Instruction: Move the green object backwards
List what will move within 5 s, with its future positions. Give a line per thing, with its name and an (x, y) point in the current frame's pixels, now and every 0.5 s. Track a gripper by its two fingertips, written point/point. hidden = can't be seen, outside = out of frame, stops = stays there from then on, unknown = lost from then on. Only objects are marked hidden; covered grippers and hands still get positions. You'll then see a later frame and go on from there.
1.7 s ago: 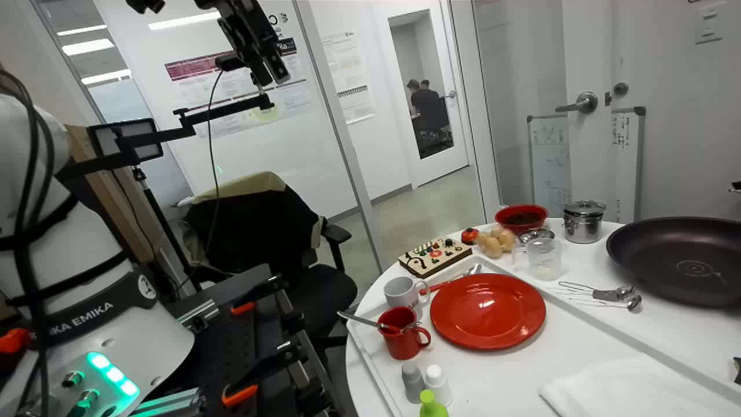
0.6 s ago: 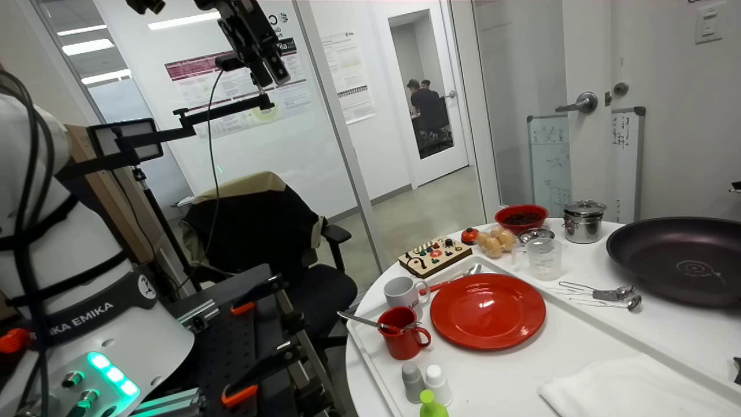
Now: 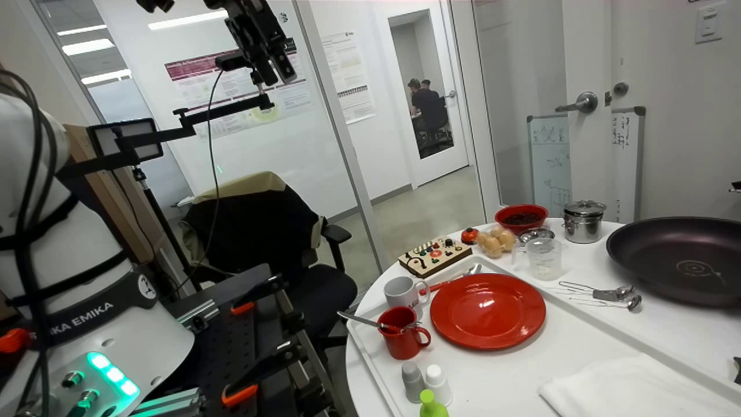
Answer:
gripper: (294, 80)/(277, 84) (329, 97)/(308, 100) (367, 125)/(343, 127) (391, 145)/(364, 149) (401, 171)/(375, 171) (409, 192)/(383, 191) (420, 222)/(393, 219) (438, 255)/(411, 244) (438, 289)/(411, 271) (450, 303)/(421, 282) (450, 303)/(421, 282)

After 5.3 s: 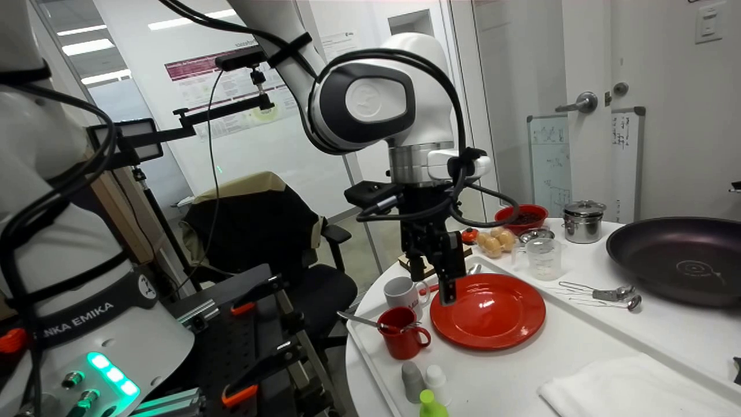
gripper: (450, 303)/(421, 282) (449, 306)/(420, 284) (443, 327)/(415, 302) (451, 352)/(424, 322) (434, 394)/(414, 353) (434, 412)/(418, 363) (434, 405)/(420, 357) outside/(428, 368) outside/(431, 378) outside/(433, 387) outside/(437, 404)

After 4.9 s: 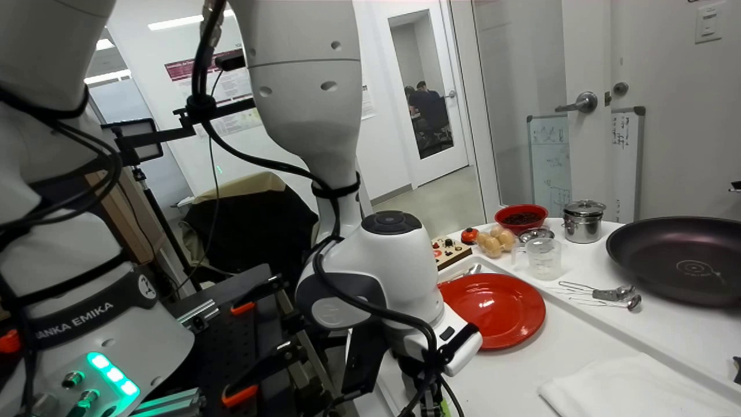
green bottle: (434, 409) (439, 408) (455, 402) (479, 359) (508, 309) (520, 261) (541, 239) (561, 226) (572, 239) (572, 263) (575, 280)
gripper: outside/(436, 403) outside/(439, 403) (454, 404)/(450, 388) (483, 365)/(477, 350) (509, 309)/(501, 297) (525, 260)/(515, 252) (545, 231)/(534, 224) (570, 224)/(558, 218) (579, 237)/(567, 231) (577, 264)/(566, 258) (582, 287)/(571, 279)

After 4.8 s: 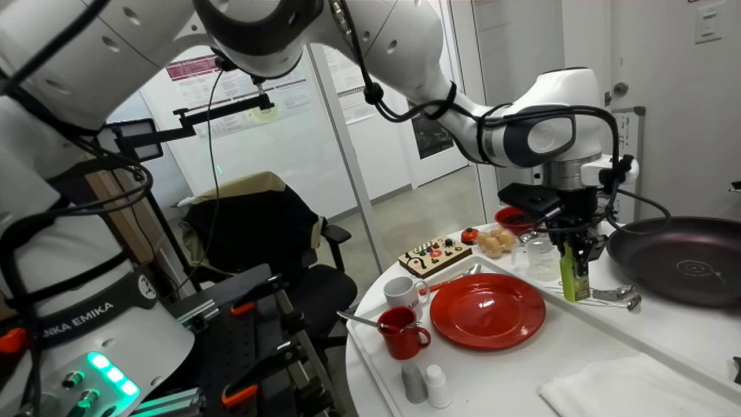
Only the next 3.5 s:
green bottle: (574, 276) (576, 287) (577, 298) (578, 307) (578, 308) (579, 312) stops
gripper: (580, 276)/(569, 269) (583, 298)/(571, 290) (583, 305)/(571, 296) (585, 308)/(572, 299) (584, 309)/(572, 300) (588, 315)/(565, 299) (595, 317)/(559, 291) (596, 317)/(559, 292)

